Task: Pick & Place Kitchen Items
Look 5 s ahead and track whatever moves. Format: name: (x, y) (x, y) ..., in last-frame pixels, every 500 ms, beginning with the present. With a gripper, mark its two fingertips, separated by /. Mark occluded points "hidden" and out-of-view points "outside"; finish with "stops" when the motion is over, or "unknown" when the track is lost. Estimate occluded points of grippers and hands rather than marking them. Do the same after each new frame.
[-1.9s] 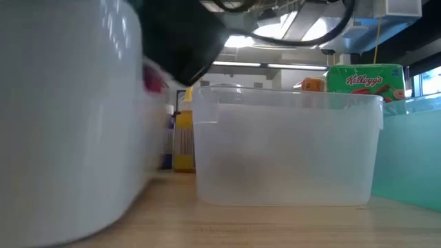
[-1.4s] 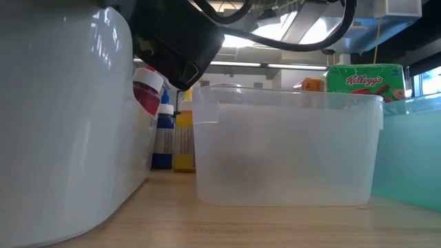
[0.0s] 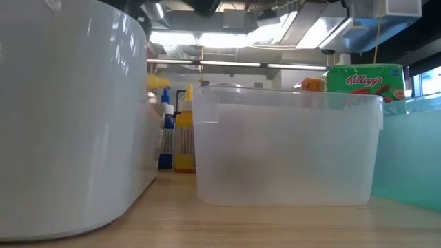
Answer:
white plastic bin: (59, 117) (59, 117) (59, 117) (59, 117) (59, 117) (59, 117) (62, 117) (66, 117) stops
orange bottle with yellow cap: (121, 80) (118, 24) (108, 10) (101, 17) (108, 28) (124, 41) (133, 49) (142, 56) (149, 62) (152, 66) (152, 67)
robot's left gripper: (104, 102)/(98, 97) (155, 27)/(158, 20) outside (112, 11)/(124, 2) (117, 47)/(128, 42) (142, 49)/(155, 46) (158, 52)/(174, 48) (157, 60)/(173, 58) (158, 64)/(176, 61) (157, 72)/(175, 69) (156, 72)/(175, 68)

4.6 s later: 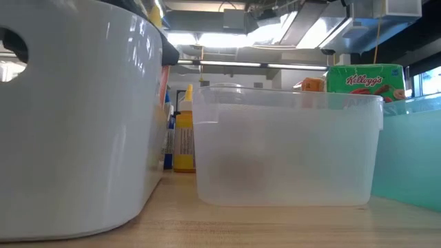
orange bottle with yellow cap: (152, 68) (152, 66) (146, 60) hidden hidden hidden hidden hidden hidden hidden hidden
robot's left gripper: (159, 72)/(178, 68) (156, 72)/(175, 68) (151, 68)/(168, 64) (149, 72)/(169, 66) (149, 72)/(172, 65) (167, 76)/(192, 71) (170, 69)/(196, 64) (198, 20)/(226, 16) outside outside outside
robot's right gripper: outside/(346, 3) outside/(346, 3) outside/(346, 3) outside/(346, 3) outside/(346, 3) outside/(346, 3) outside/(346, 3) outside/(346, 3) outside/(343, 2) (342, 4)/(311, 13) (353, 20)/(323, 29)

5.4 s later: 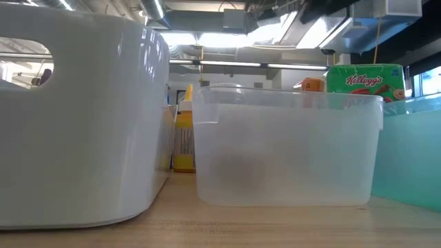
red-lidded pepper tin: hidden hidden hidden hidden hidden hidden hidden hidden hidden (243, 70) (248, 48)
robot's left gripper: outside (106, 17)/(104, 14) (101, 35)/(98, 31) (105, 49)/(103, 47) (106, 55)/(104, 53) (111, 58)/(110, 56) (111, 58)/(110, 56) (111, 58)/(109, 56) (110, 59)/(109, 56) (110, 59)/(108, 56) (109, 59)/(103, 57)
robot's right gripper: (324, 13)/(302, 21) outside outside/(261, 5) (231, 43)/(233, 52) (229, 86)/(232, 91) (229, 106)/(233, 109) (229, 131)/(233, 129) (230, 132)/(233, 131) (232, 127)/(235, 124) (238, 74)/(243, 73) (243, 27)/(257, 35)

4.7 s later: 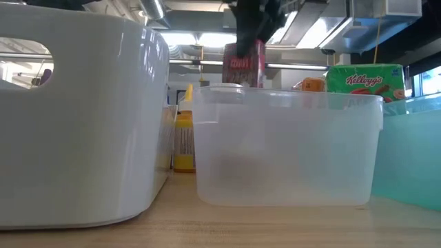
red-lidded pepper tin: (243, 70) (251, 34) (270, 27) (275, 39) (284, 45) (291, 48) (290, 56) (287, 62) (280, 61) (276, 73) (273, 88)
robot's left gripper: (109, 59)/(105, 57) (106, 60)/(98, 57) (101, 60)/(87, 56) (95, 59)/(77, 53) stops
robot's right gripper: (243, 54)/(252, 57) (248, 19)/(266, 30) (264, 10)/(290, 22) (264, 28)/(296, 39) (274, 32)/(306, 40) (280, 35)/(312, 41) (276, 46)/(307, 52) (271, 50)/(303, 56) (267, 50)/(299, 56) (262, 62)/(294, 67) (257, 77)/(289, 80)

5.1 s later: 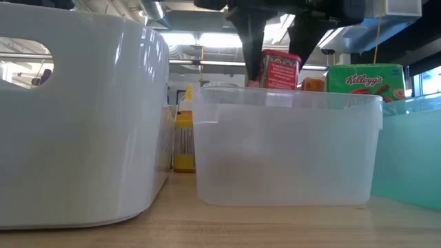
red-lidded pepper tin: (272, 91) (276, 104) (278, 116) (278, 126) stops
robot's left gripper: (94, 59)/(75, 53) (94, 59)/(74, 53) (91, 59)/(70, 52) (90, 59)/(68, 51) (90, 59)/(68, 51) (106, 43)/(88, 32) (116, 40)/(101, 29) (84, 59)/(57, 47) (66, 51)/(30, 32) (64, 81)/(30, 69) (66, 93)/(32, 83)
robot's right gripper: (257, 80)/(290, 82) (258, 89)/(291, 90) (256, 100)/(290, 100) (250, 105)/(286, 105) (251, 86)/(283, 88) (249, 51)/(272, 59) (228, 45)/(246, 51) (221, 41)/(235, 40) (202, 31)/(218, 31) stops

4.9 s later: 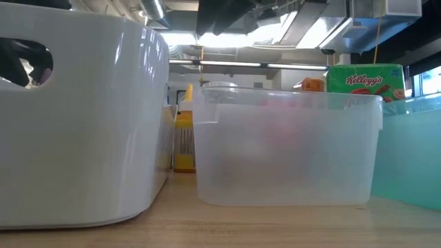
purple-tipped bottle: (45, 93) (45, 93) (44, 93) (43, 93) (41, 93) hidden hidden hidden hidden (102, 24) hidden
robot's left gripper: (63, 92)/(28, 82) (69, 98)/(37, 91) (71, 109)/(38, 105) (67, 109)/(46, 106) (65, 109)/(48, 106) (64, 106)/(47, 104) (83, 67)/(71, 65) (100, 12)/(88, 7) outside (129, 28)/(108, 19) (123, 40)/(103, 31)
robot's right gripper: (203, 32)/(217, 32) (202, 32)/(217, 32) (202, 32)/(217, 32) (202, 32)/(217, 32) (203, 32)/(216, 32) (204, 32)/(216, 32) (207, 34)/(218, 33) (226, 19)/(234, 16) outside outside outside

